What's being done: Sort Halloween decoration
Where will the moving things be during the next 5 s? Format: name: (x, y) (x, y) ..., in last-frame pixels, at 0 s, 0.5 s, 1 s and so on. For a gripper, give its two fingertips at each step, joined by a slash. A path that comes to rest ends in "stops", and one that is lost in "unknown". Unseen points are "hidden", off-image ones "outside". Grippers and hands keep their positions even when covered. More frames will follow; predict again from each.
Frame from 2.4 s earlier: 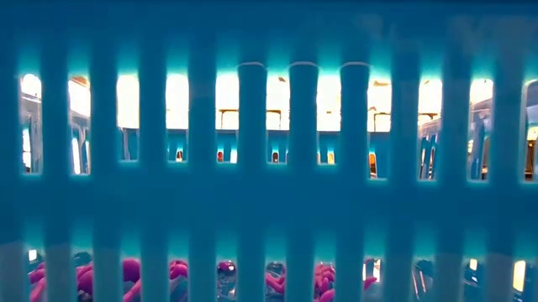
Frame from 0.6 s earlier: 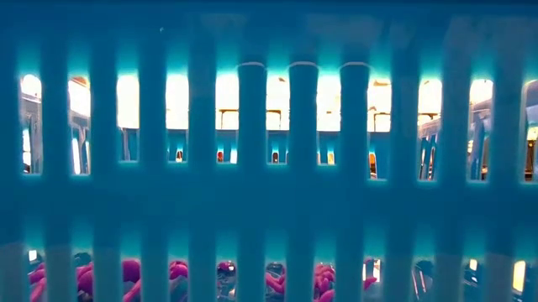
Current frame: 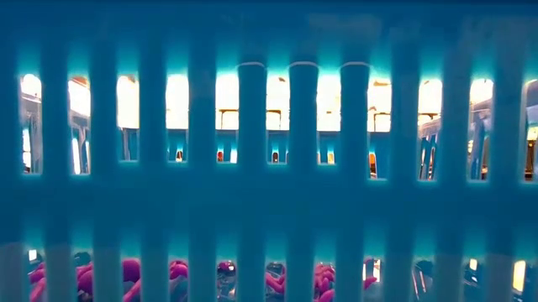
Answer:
left gripper: outside (234, 138)/(250, 134) (233, 146)/(253, 143) (232, 154)/(255, 152) (231, 159)/(256, 158) outside outside outside outside (197, 114)/(212, 109) (230, 141)/(247, 137)

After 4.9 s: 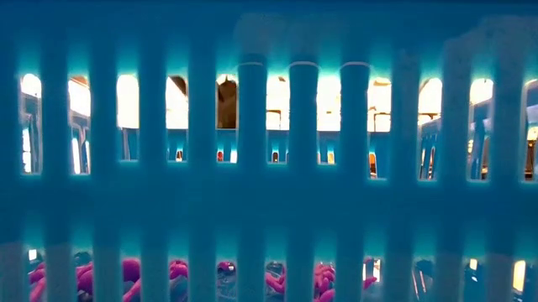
left gripper: (231, 138)/(248, 134) (220, 159)/(240, 158) (219, 161)/(238, 159) (219, 161)/(238, 159) outside outside outside outside outside outside (185, 143)/(202, 138)
right gripper: outside outside outside outside (385, 112)/(398, 112) (379, 112)/(392, 112) (376, 112)/(388, 112) (379, 109)/(391, 109) (378, 115)/(392, 116) (373, 128)/(389, 130) (368, 139)/(387, 141)

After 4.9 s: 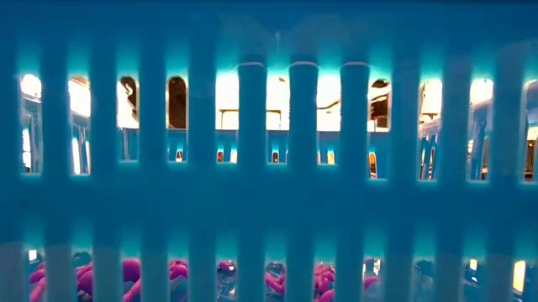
right gripper: (368, 138)/(387, 141) (369, 139)/(387, 142) (370, 141)/(388, 142) (370, 140)/(389, 142) (371, 138)/(390, 140) (369, 135)/(388, 137) (372, 108)/(387, 115) (403, 92)/(417, 99) outside outside (410, 130)/(427, 133)

